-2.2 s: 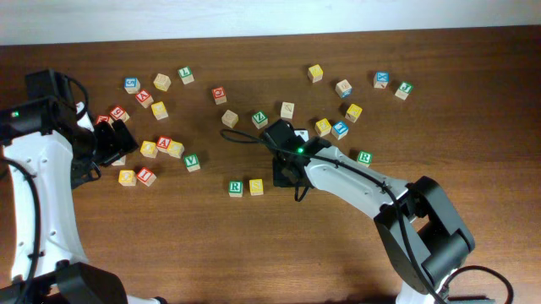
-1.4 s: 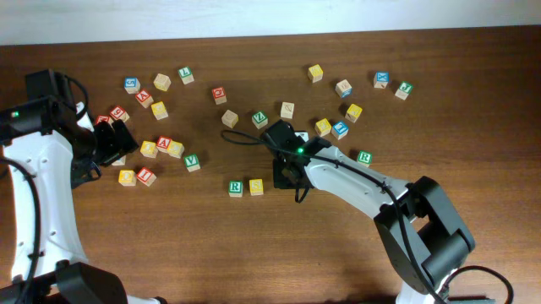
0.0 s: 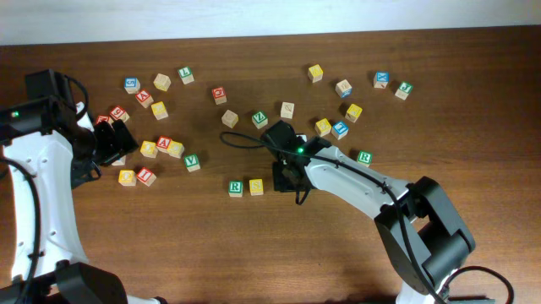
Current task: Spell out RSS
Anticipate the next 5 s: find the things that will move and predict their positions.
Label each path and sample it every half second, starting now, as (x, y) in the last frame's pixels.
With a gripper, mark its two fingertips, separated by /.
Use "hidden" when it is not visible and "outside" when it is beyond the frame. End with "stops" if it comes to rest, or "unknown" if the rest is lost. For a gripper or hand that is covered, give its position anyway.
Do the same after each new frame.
robot's right gripper: (289, 182)/(296, 182) (298, 182)/(305, 182) (300, 182)/(307, 181) (300, 181)/(307, 181) (299, 182)/(309, 181) (297, 178)/(311, 177) (272, 168)/(290, 166) (255, 191)/(271, 190) (255, 191)/(271, 189) (247, 191)/(264, 189) (250, 194)/(265, 192)

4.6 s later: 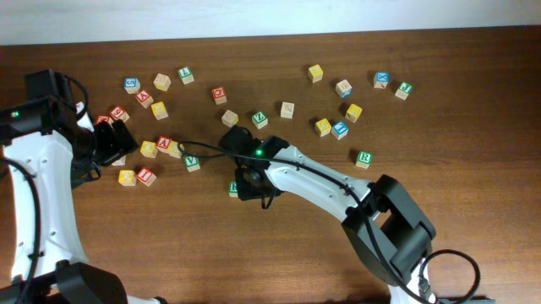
robot's right gripper: (248, 192)/(264, 190) (251, 193)/(264, 191) (261, 190)/(270, 188) (278, 184)/(286, 183) (278, 186)/(287, 184) (275, 189)/(287, 186) (271, 177)/(284, 175) (229, 176)/(245, 174) (228, 189)/(242, 187) (238, 189)/(247, 188) (255, 182)/(264, 182)

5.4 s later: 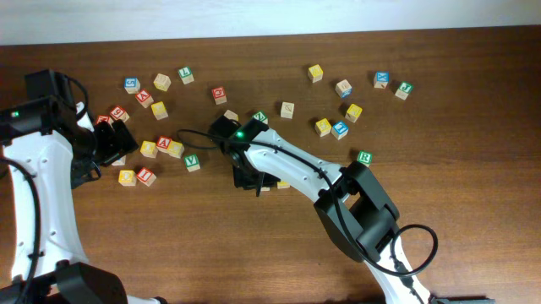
robot's left gripper: (94, 174)/(134, 148) (94, 174)/(134, 148) (94, 174)/(134, 148) (94, 174)/(134, 148) (94, 174)/(134, 148) (91, 168)/(132, 142) (129, 173)/(164, 148) (219, 178)/(219, 178) (233, 184)/(233, 184) (241, 185)/(241, 185) (252, 187)/(252, 187)
robot's right gripper: (256, 184)/(266, 182) (253, 183)/(266, 181) (272, 161)/(281, 160) (345, 148)/(345, 148) (422, 139)/(422, 139) (384, 169)/(384, 169) (359, 171)/(360, 171) (341, 179)/(346, 179) (339, 177)/(339, 177) (326, 179)/(327, 180) (320, 179)/(320, 179)

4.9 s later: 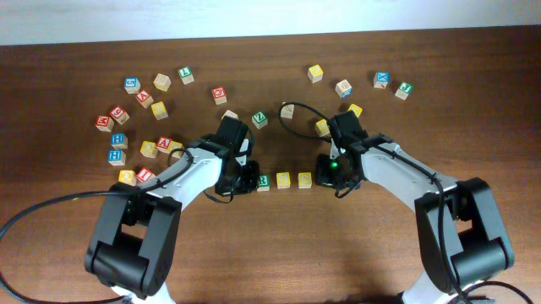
robot's left gripper: (251, 187)/(251, 187) (254, 186)/(254, 186) (257, 187)/(257, 187) (259, 185)/(259, 185) (257, 189)/(257, 189) (232, 185)/(232, 185) (216, 181)/(216, 181) (206, 184)/(206, 184) stops
robot's right gripper: (323, 180)/(323, 181) (312, 180)/(312, 180) (304, 179)/(304, 179) (302, 180)/(302, 180) (303, 180)/(303, 180) (310, 165)/(310, 165) (276, 155)/(276, 155) (277, 164)/(277, 164) (278, 168)/(278, 168) stops

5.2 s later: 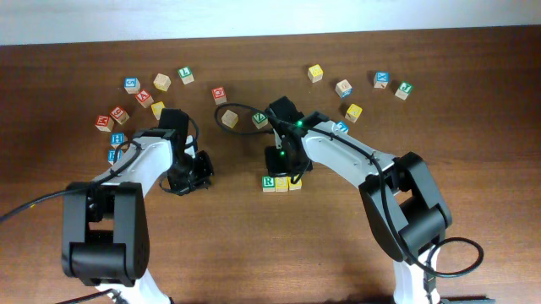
robot's left gripper: (206, 184)/(206, 184) (221, 186)/(221, 186) (249, 183)/(249, 183) (256, 182)/(256, 182) (259, 183)/(259, 183) (258, 183)/(258, 183) (250, 185)/(250, 185) (217, 163)/(217, 163) (175, 164)/(219, 153) stops
robot's right gripper: (277, 172)/(278, 172) (302, 147)/(302, 147) (321, 181)/(322, 181) (310, 185)/(310, 185) (302, 186)/(303, 186) (302, 186)/(302, 186) (310, 187)/(311, 187) (342, 164)/(353, 164) (380, 203)/(432, 202) (389, 225)/(440, 222) (391, 223)/(442, 222)

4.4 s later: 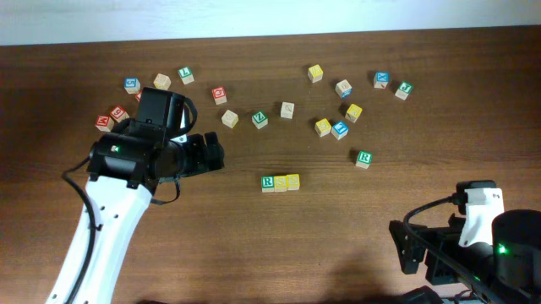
robot's right gripper: (390, 225)/(441, 222) (391, 225)/(442, 222) (395, 205)/(442, 208) (380, 193)/(423, 191) (380, 186)/(424, 182) (382, 181)/(427, 179) stops

